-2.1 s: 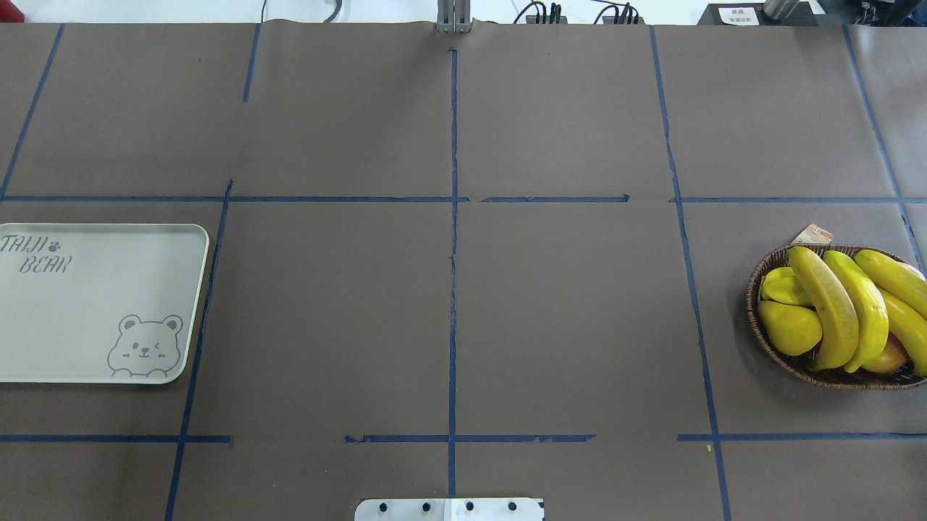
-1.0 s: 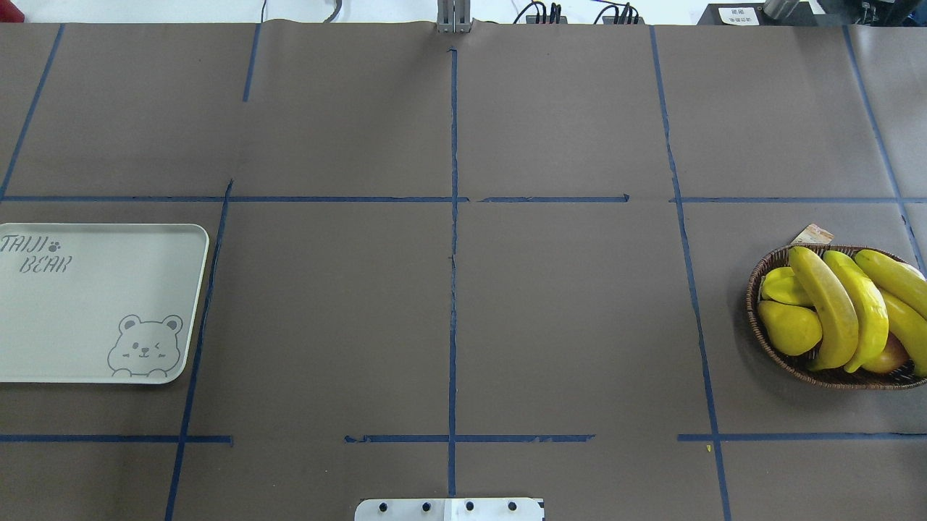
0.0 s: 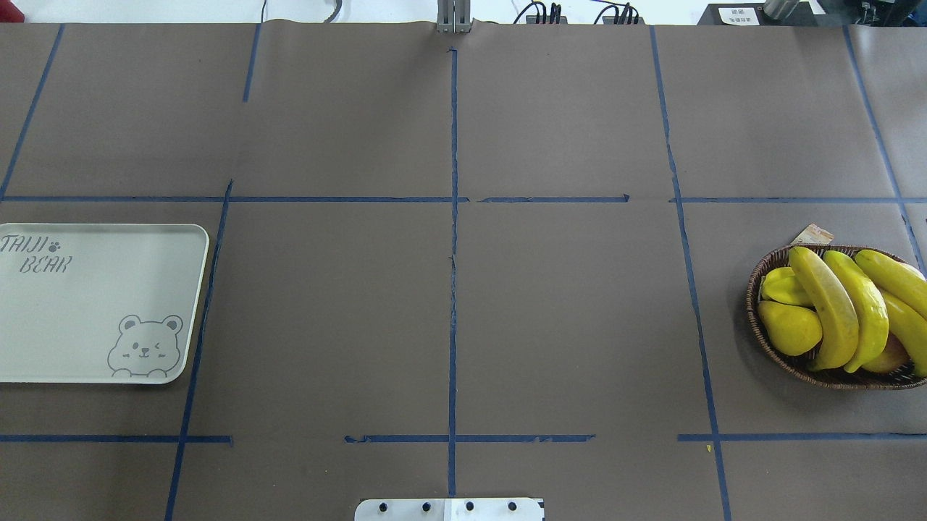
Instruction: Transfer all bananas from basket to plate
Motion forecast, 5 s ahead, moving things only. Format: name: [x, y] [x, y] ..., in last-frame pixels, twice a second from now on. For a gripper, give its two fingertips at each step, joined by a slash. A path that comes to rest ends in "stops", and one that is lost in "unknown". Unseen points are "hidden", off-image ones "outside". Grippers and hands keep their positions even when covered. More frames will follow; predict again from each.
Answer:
robot's right gripper: outside [873, 245]/outside [844, 278]/[897, 266] [829, 305]/[879, 293] [819, 308]/[862, 297] [811, 308]/[852, 297] [811, 314]/[849, 303] [809, 316]/[844, 307] [810, 319]/[843, 310] [813, 318]/[837, 311] [810, 312]/[832, 306]

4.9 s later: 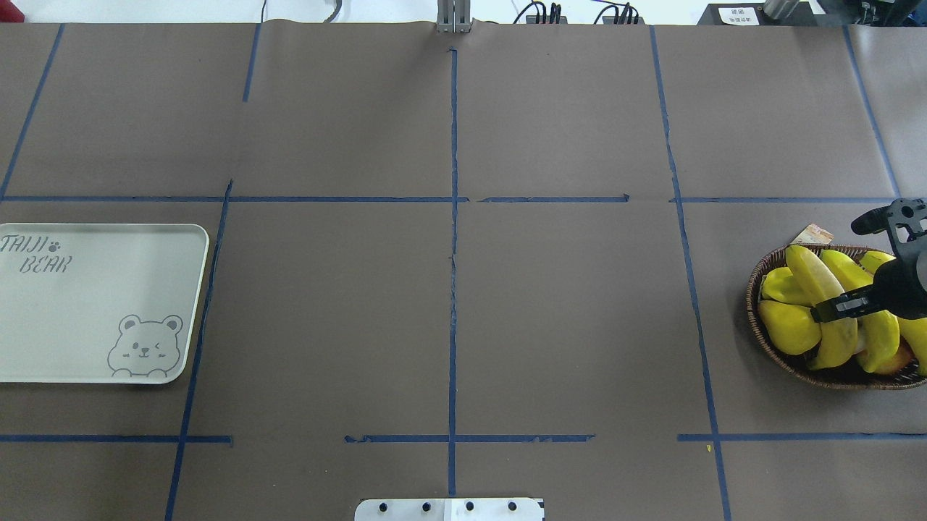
large curved yellow banana: [829, 302] [827, 285] [808, 266] [777, 244] [725, 230] [661, 230] [618, 243] [572, 248] [516, 246] [465, 245] [430, 251]
robot's left gripper: outside outside outside outside outside outside [51, 203]/[96, 200] [184, 200]/[226, 188] [284, 204]/[328, 191] [324, 207]/[369, 195] [350, 205]/[396, 192]
robot's right gripper: [811, 314]/[832, 308] [813, 298]/[833, 293] [788, 275]/[808, 270] [756, 249]/[777, 247] [710, 234]/[730, 232] [644, 237]/[664, 238] [605, 252]/[624, 253] [555, 255]/[573, 258] [504, 252]/[523, 255] [449, 251]/[471, 255] [412, 259]/[435, 262]

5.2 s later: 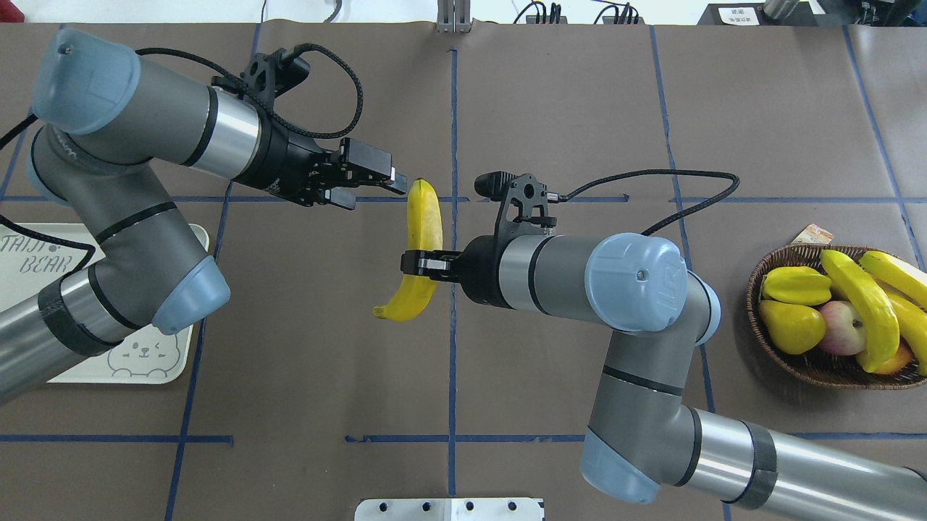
robot's left gripper: [357, 203]/[404, 189] [386, 211]/[430, 198] [398, 215]/[432, 206] [402, 221]/[433, 213] [403, 223]/[434, 215] [407, 223]/[432, 216] [408, 223]/[432, 216] [413, 222]/[431, 217] [414, 221]/[432, 216] [411, 223]/[429, 218] [397, 216]/[415, 208]
robot's right gripper: [404, 262]/[427, 265] [397, 265]/[420, 268] [396, 265]/[419, 268] [395, 265]/[419, 267] [393, 264]/[417, 267] [393, 264]/[416, 267] [393, 264]/[417, 267] [393, 264]/[416, 266] [385, 261]/[426, 268] [382, 256]/[437, 267] [393, 254]/[448, 265]

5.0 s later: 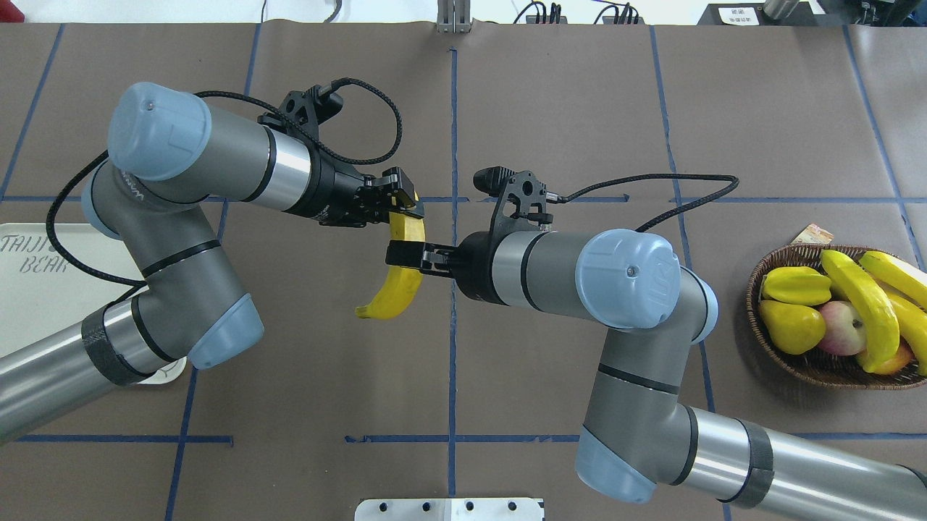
large curved yellow banana: [401, 250] [334, 240] [244, 257] [144, 285] [57, 292] [22, 287] [6, 288] stops
robot's left gripper: [393, 215]/[412, 207] [324, 200]/[343, 190] [227, 221]/[250, 213] [127, 246]/[151, 239] [45, 252]/[69, 242] [7, 251]/[28, 241] outside/[4, 239] outside/[2, 242] outside/[10, 225] outside/[32, 180] [54, 183]/[101, 162]
robot's right gripper: [394, 254]/[450, 264] [430, 242]/[487, 255] [489, 225]/[549, 232] [539, 207]/[599, 210] [552, 210]/[610, 210] [550, 214]/[608, 214] [549, 214]/[608, 214] [548, 214]/[607, 214] [552, 211]/[611, 211] [616, 212]/[674, 209] [738, 220]/[794, 207]

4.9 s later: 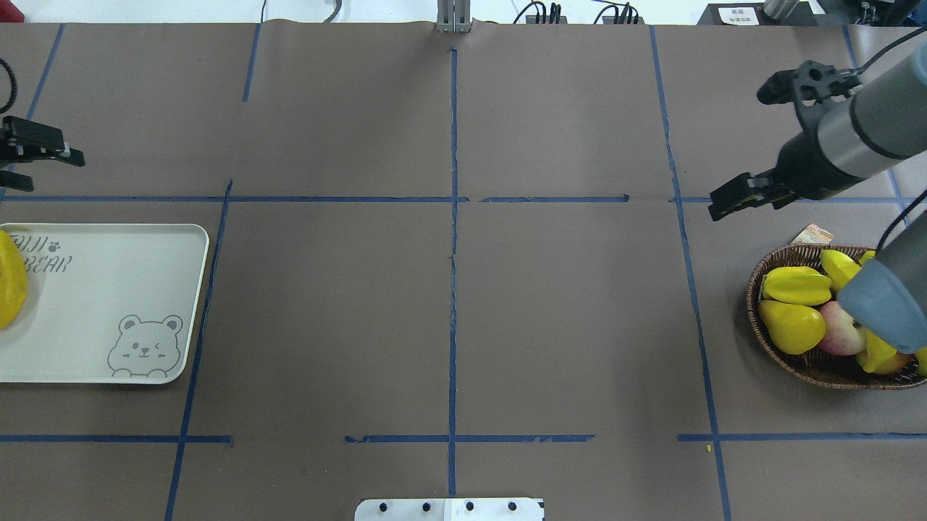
slim bright yellow banana: [871, 307] [871, 307] [871, 307] [871, 307] [870, 307] [866, 307] [864, 304] [857, 292] [843, 265] [823, 233] [718, 201]
robot's left gripper: [30, 184]/[79, 162] [105, 193]/[151, 175] [125, 201]/[169, 183] [129, 204]/[174, 185] [129, 204]/[174, 184] [129, 204]/[174, 183] [129, 204]/[174, 183] [129, 204]/[173, 183] [131, 205]/[175, 184] [143, 203]/[187, 183] [177, 202]/[221, 180]
robot's right gripper: [712, 216]/[768, 206] [811, 247]/[869, 230] [860, 301]/[920, 285] [855, 334]/[916, 320] [854, 342]/[910, 329] [847, 338]/[885, 329] [852, 337]/[876, 331] [848, 330]/[871, 324] [846, 306]/[869, 301] [807, 265]/[829, 261] [698, 233]/[718, 232]

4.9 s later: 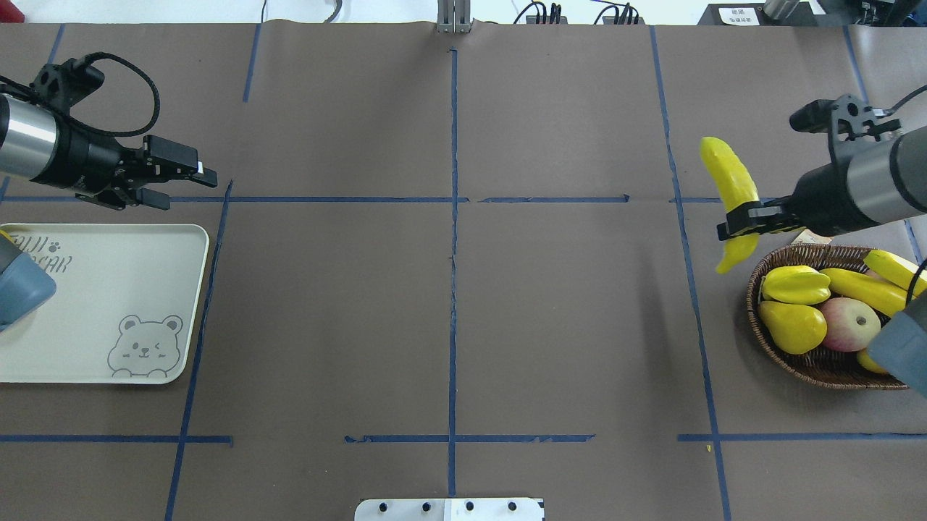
slim bright yellow banana: [736, 201] [649, 202] [589, 204] [533, 205] [506, 218] [478, 230] [462, 238] [461, 240] [457, 239] [418, 237] [343, 219]
robot's left gripper: [170, 202]/[214, 182] [221, 204]/[265, 178] [309, 210]/[353, 176] [391, 213]/[437, 176] [428, 212]/[475, 176] [440, 217]/[483, 185] [449, 219]/[485, 193] [461, 214]/[479, 200] [458, 214]/[475, 200] [427, 213]/[444, 200] [341, 189]/[355, 176]
robot's right gripper: [721, 235]/[742, 233] [629, 234]/[647, 235] [557, 235]/[574, 239] [491, 240]/[509, 244] [455, 261]/[474, 265] [441, 266]/[460, 270] [434, 264]/[453, 267] [432, 264]/[452, 267] [423, 256]/[467, 266] [433, 248]/[483, 260] [501, 224]/[553, 240]

